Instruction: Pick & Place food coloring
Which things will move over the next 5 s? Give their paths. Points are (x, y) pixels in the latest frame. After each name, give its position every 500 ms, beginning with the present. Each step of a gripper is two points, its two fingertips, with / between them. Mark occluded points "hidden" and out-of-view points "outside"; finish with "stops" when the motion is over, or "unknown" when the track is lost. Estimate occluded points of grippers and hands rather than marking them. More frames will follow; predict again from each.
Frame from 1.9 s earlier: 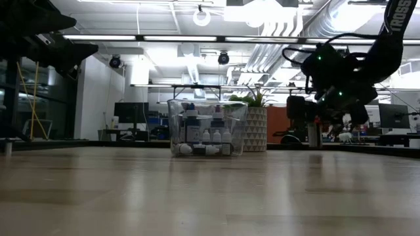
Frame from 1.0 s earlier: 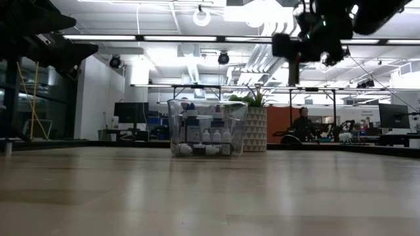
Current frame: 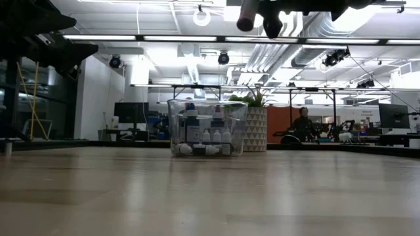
red-capped food coloring bottle: (249, 10) (236, 48) (223, 87) (215, 112) (213, 117) (213, 117) (212, 117) (209, 117) (206, 118) (205, 124) (204, 128)
robot's right gripper: outside/(238, 3) (226, 39)/(226, 50) (206, 79)/(211, 85) (202, 103)/(210, 107) (203, 110)/(211, 113) (202, 111)/(210, 114) (203, 112)/(212, 115) (200, 113)/(209, 115) (195, 113)/(204, 115) stops

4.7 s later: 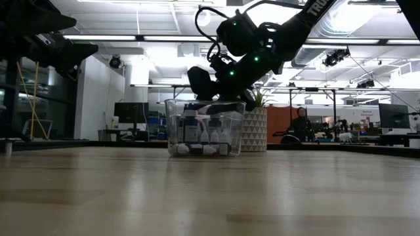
robot's right gripper: (194, 114)/(206, 117) (195, 104)/(207, 107) (196, 75)/(208, 80) (201, 15)/(207, 23) (254, 17)/(254, 17) (304, 33)/(304, 33) (324, 28)/(323, 28) (335, 22)/(335, 22) (336, 29)/(336, 29) (333, 53)/(333, 53) (327, 61)/(327, 61)

